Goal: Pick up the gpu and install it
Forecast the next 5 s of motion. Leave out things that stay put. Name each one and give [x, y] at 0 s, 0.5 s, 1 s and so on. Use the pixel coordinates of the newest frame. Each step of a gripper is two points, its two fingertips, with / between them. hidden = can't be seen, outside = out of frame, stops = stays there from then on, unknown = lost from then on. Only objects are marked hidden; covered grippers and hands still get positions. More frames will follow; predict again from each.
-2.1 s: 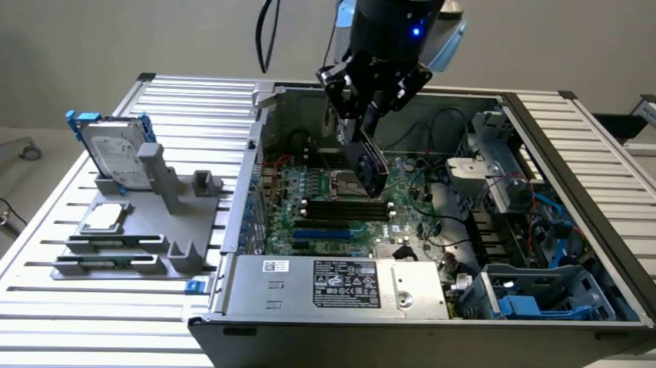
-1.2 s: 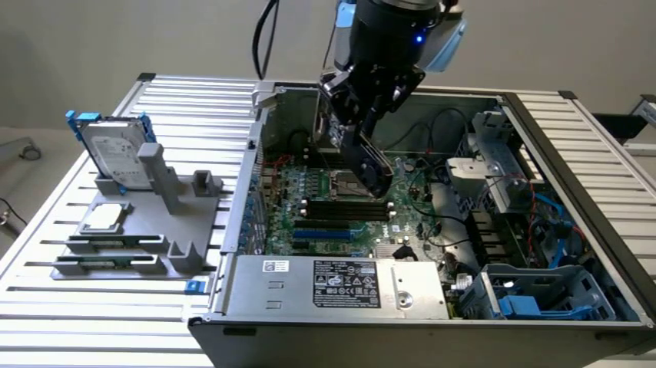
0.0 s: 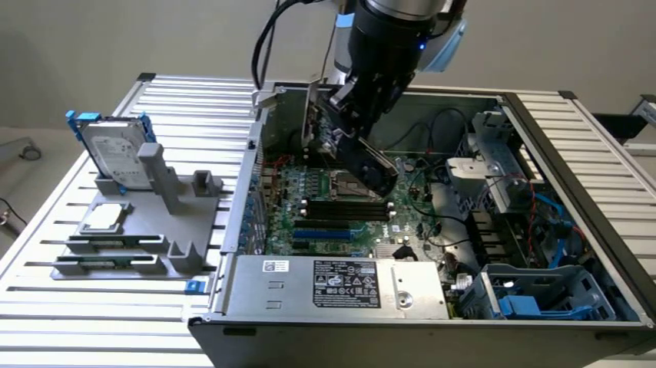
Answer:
graphics card: [352, 152] [349, 154] [348, 157] [346, 160] [346, 163] [345, 166] [343, 169] [343, 172] [342, 176] [341, 181] [340, 186]
gripper: [356, 139]/[348, 144] [355, 141]/[348, 146] [355, 143]/[349, 150] [354, 147]/[349, 153] [353, 151]/[349, 158] [352, 154]/[349, 161] [351, 158]/[349, 165] [350, 162]/[349, 170] [350, 166]/[349, 174] [348, 170]/[348, 179] [345, 176]/[345, 184]

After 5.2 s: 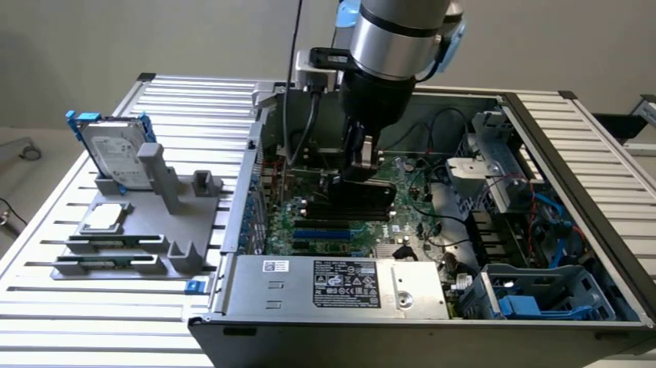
graphics card: [339, 188] [336, 193] [334, 197] [330, 200] [327, 203] [326, 204] [327, 206] [329, 207] stops
gripper: [344, 178]/[345, 186] [340, 183]/[341, 191] [340, 185]/[340, 193] [335, 189]/[336, 198] [330, 194]/[330, 202] [329, 196]/[330, 204] [330, 196]/[330, 205] [332, 196]/[332, 205] [334, 197]/[334, 206] [334, 200]/[334, 209] [331, 202]/[332, 211]

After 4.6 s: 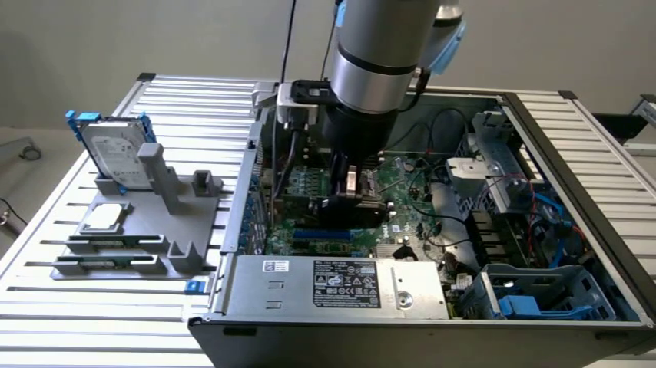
graphics card: [330, 211] [326, 212] [324, 213] [323, 214] [322, 215] [321, 216] stops
gripper: [334, 200]/[334, 209] [330, 202]/[331, 211] [328, 203]/[328, 212] [328, 204]/[328, 213] [326, 206]/[327, 215] stops

